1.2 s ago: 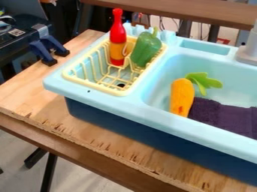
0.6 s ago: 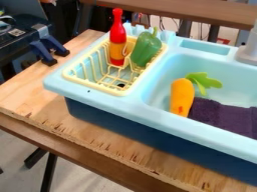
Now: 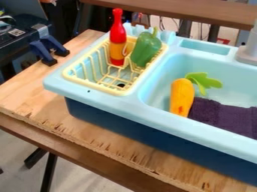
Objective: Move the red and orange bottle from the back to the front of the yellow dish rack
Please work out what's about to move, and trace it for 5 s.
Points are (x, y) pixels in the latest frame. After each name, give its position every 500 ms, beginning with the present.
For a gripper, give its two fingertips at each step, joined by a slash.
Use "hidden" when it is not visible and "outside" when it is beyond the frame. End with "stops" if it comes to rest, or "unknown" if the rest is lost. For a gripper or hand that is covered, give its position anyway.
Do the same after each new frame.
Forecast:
red and orange bottle: (118, 40) (118, 40) (118, 40) (118, 40) (118, 40) (117, 38) (107, 19) (106, 39) (113, 59) (115, 69) (114, 70)
black robot gripper: outside outside (93, 8)/(116, 12) (100, 14)/(123, 18) (104, 17)/(122, 20) (107, 14)/(119, 17) outside (97, 14)/(106, 16) (103, 33)/(113, 36) (100, 43)/(115, 46) (93, 40)/(116, 44)

